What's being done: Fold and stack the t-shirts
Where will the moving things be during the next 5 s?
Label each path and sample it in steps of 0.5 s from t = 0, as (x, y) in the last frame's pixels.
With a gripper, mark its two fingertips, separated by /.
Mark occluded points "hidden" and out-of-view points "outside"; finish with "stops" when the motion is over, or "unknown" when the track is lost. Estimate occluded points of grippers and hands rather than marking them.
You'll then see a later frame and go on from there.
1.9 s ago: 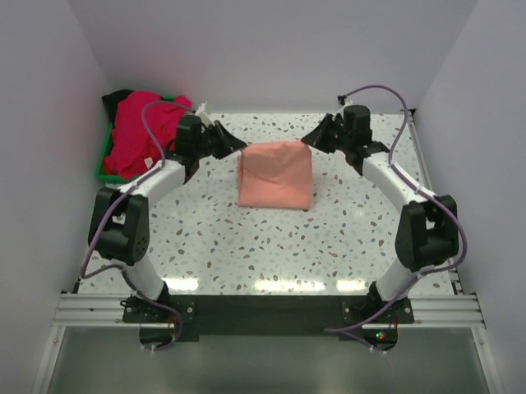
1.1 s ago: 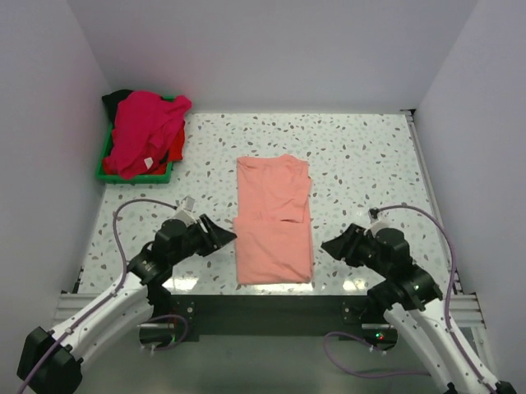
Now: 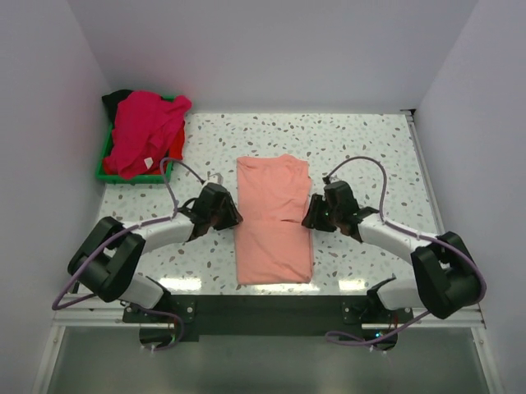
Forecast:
robot's left gripper: (234, 220)/(241, 218) (243, 216)/(243, 216) (253, 206)/(253, 206) (252, 211)/(254, 211) (246, 211)/(251, 210) (229, 212)/(243, 209) (228, 255)/(239, 252) (236, 274)/(247, 272) (245, 274)/(251, 272) (247, 271)/(247, 271) (255, 257)/(255, 257)
robot's right gripper: (302, 223)/(312, 225) (302, 225)/(303, 226) (304, 210)/(304, 210) (304, 226)/(316, 227) (305, 221)/(320, 223) (308, 247)/(321, 249) (312, 264)/(324, 266) (312, 273)/(323, 276) (309, 268)/(316, 270) (315, 271)/(315, 271) (319, 266)/(320, 266)

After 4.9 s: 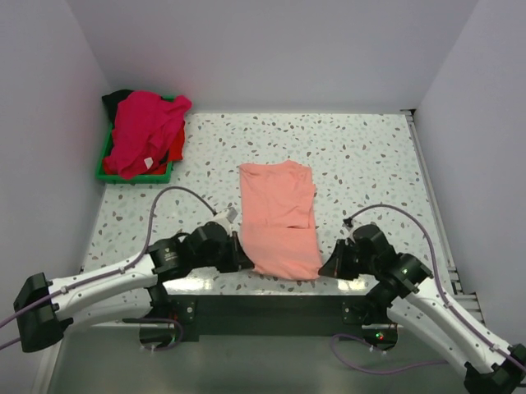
salmon pink t-shirt: (279, 220) (277, 202) (275, 191) (275, 186) (275, 186) (275, 186) (275, 186) (275, 186) (275, 186) (274, 187) (285, 189)
robot's left gripper: (253, 264)/(253, 264) (256, 208)/(256, 208) (253, 171)/(253, 171) (252, 155)/(255, 152) (242, 150)/(247, 146) (258, 153)/(259, 153) (248, 156)/(252, 154) (237, 148)/(246, 143) (248, 194)/(249, 193) (246, 199)/(246, 199) (245, 185)/(245, 185)
robot's right gripper: (320, 272)/(320, 272) (308, 221)/(308, 221) (301, 178)/(301, 178) (303, 164)/(305, 165) (305, 163)/(315, 168) (290, 161)/(297, 164) (298, 160)/(306, 164) (309, 162)/(325, 170) (299, 184)/(317, 190) (301, 186)/(308, 189) (311, 189)/(311, 190)

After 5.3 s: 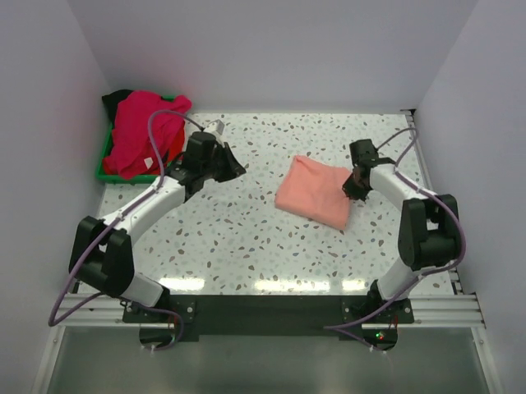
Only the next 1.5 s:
salmon pink t-shirt: (315, 192) (380, 221) (394, 243) (394, 243)
robot's left gripper: (244, 171)/(245, 171) (247, 177)/(248, 177) (246, 183)/(248, 182) (244, 185)/(246, 184)
robot's right gripper: (350, 196)/(350, 197) (411, 240)/(411, 241) (416, 246)/(426, 273) (389, 206)/(407, 231)

